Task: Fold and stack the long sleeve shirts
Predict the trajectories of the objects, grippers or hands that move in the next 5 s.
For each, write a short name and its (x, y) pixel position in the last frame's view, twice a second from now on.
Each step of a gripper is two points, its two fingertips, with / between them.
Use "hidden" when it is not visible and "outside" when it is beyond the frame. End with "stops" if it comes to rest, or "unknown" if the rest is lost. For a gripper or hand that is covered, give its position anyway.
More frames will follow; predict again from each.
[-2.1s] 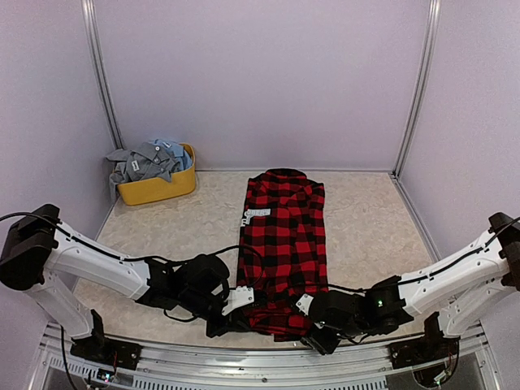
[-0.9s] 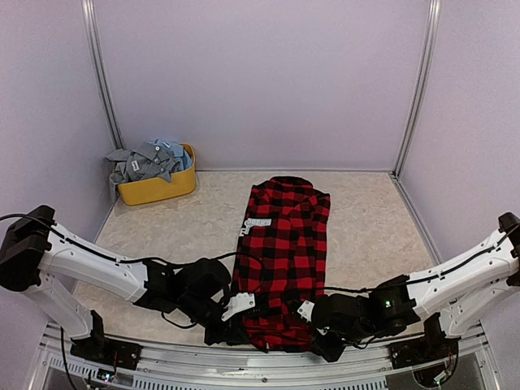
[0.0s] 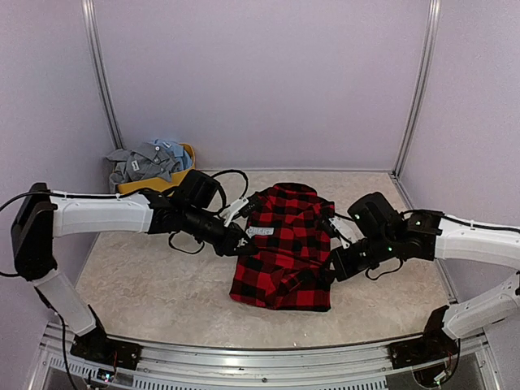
red and black plaid shirt: (287, 250) (287, 243) (289, 238) (289, 234) (288, 232) (288, 232) (288, 232) (283, 245) (281, 261) stops
robot's left gripper: (257, 251)/(258, 252) (267, 226)/(267, 226) (263, 231)/(263, 231) (261, 224)/(262, 224) (249, 220)/(256, 222) (260, 220)/(268, 223) (265, 248)/(272, 251) (261, 262)/(269, 265) (252, 275)/(263, 281) (234, 246)/(253, 252) (235, 270)/(245, 272)
robot's right gripper: (321, 271)/(321, 271) (323, 243)/(323, 243) (318, 240)/(318, 240) (322, 231)/(333, 228) (319, 226)/(335, 221) (306, 234)/(320, 230) (301, 250)/(314, 247) (302, 266)/(315, 262) (304, 285)/(318, 276) (306, 270)/(325, 261) (311, 273)/(327, 267)

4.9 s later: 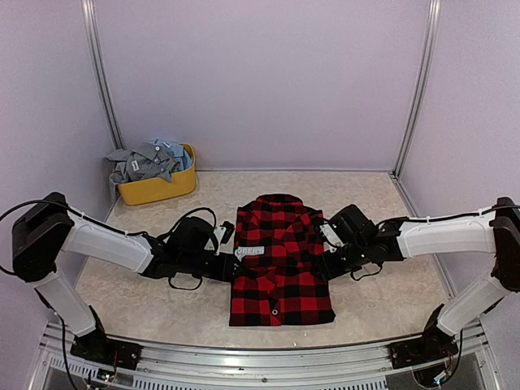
red and black plaid shirt: (281, 263) (281, 263) (281, 263) (282, 256) (283, 253) (281, 252) (280, 252) (280, 252) (280, 252) (280, 252) (277, 256)
robot's left gripper: (235, 268)/(245, 270) (239, 277)/(248, 278) (246, 277)/(246, 277) (247, 258)/(247, 258) (245, 266)/(247, 266) (230, 261)/(247, 264) (231, 287)/(244, 300) (238, 299)/(246, 318) (247, 301)/(251, 319) (255, 305)/(256, 311) (254, 312)/(254, 313)
robot's right gripper: (312, 272)/(328, 266) (312, 277)/(325, 272) (317, 274)/(317, 274) (322, 255)/(322, 255) (319, 259)/(321, 258) (324, 256)/(340, 250) (313, 297)/(326, 284) (311, 308)/(323, 296) (311, 314)/(324, 302) (309, 309)/(323, 295) (308, 309)/(323, 293)

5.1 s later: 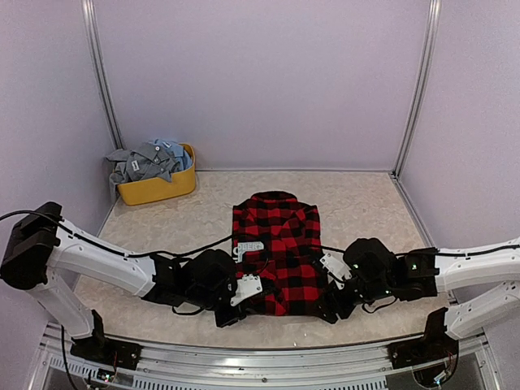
red and black plaid shirt: (277, 257) (273, 267) (270, 269) (269, 275) (269, 289) (271, 292) (276, 279) (279, 271) (275, 272) (276, 271) (278, 268)
robot's left gripper: (255, 312)/(255, 312) (250, 321)/(250, 322) (243, 313)/(243, 313) (237, 314)/(237, 314) (233, 337)/(233, 338) (235, 307)/(235, 307) (249, 259)/(249, 259) (253, 247)/(253, 247) (245, 248)/(245, 248) (252, 237)/(252, 237) (260, 233)/(260, 232)
robot's right gripper: (307, 311)/(322, 294) (303, 333)/(318, 310) (302, 337)/(317, 314) (304, 332)/(314, 318) (309, 343)/(309, 343) (310, 333)/(310, 333) (315, 271)/(316, 271) (312, 252)/(312, 252) (312, 277)/(312, 277) (314, 265)/(314, 266) (313, 247)/(313, 247)

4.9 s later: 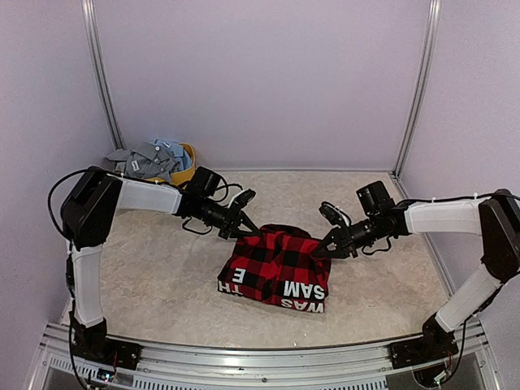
robot's left gripper: (259, 234)/(259, 234) (261, 233)/(262, 233) (252, 228)/(257, 222) (234, 205)/(243, 202) (257, 224)/(265, 224) (252, 246)/(260, 246) (243, 233)/(255, 233) (260, 252)/(272, 256) (267, 278)/(279, 283) (262, 280)/(274, 287) (256, 280)/(267, 287)
robot's right gripper: (314, 254)/(314, 254) (316, 249)/(316, 250) (321, 248)/(324, 252) (331, 228)/(341, 230) (315, 244)/(323, 245) (314, 251)/(322, 253) (315, 220)/(328, 218) (296, 213)/(311, 209) (283, 225)/(294, 222) (280, 234)/(289, 230) (277, 244)/(282, 241)

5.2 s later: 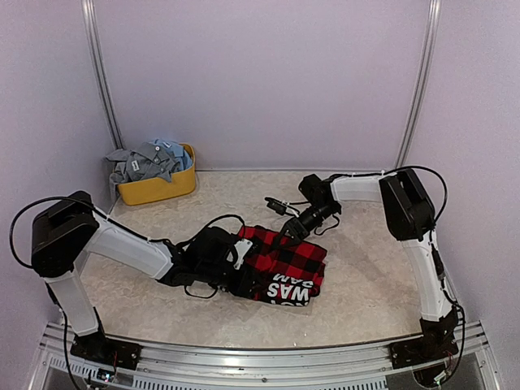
red and black plaid shirt: (276, 266) (276, 267) (334, 224) (360, 225) (338, 243) (324, 249) (318, 249) stops
robot's left gripper: (254, 279)/(265, 286) (247, 276)/(259, 283) (205, 224)/(222, 224) (193, 226)/(211, 225) (192, 229)/(210, 228) (185, 230)/(204, 229) (181, 240)/(202, 234) (185, 241)/(203, 233) (185, 241)/(204, 233) (206, 256)/(226, 251) (268, 278)/(288, 275)
robot's right gripper: (275, 249)/(278, 246) (279, 254)/(279, 254) (337, 200)/(339, 199) (355, 214)/(357, 213) (306, 239)/(312, 234) (265, 256)/(288, 240) (297, 224)/(322, 215) (303, 216)/(320, 213) (325, 211)/(340, 216) (335, 205)/(351, 210) (331, 210)/(348, 214)

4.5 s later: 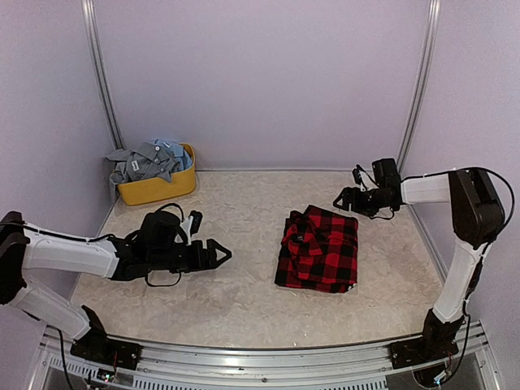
robot's left gripper: (210, 258)/(230, 254) (270, 278)/(289, 276) (277, 283)/(295, 279) (267, 256)/(284, 248) (259, 234)/(278, 227) (251, 249)/(271, 244) (270, 252)/(288, 247) (255, 240)/(276, 235) (185, 185)/(215, 180) (130, 168)/(161, 160) (112, 171)/(144, 166)
robot's right gripper: (335, 204)/(352, 209) (331, 211)/(348, 215) (336, 223)/(352, 227) (346, 246)/(363, 252) (351, 250)/(369, 257) (354, 255)/(375, 262) (345, 266)/(363, 272) (352, 244)/(374, 251) (368, 203)/(395, 205) (360, 176)/(387, 173) (372, 166)/(400, 160)

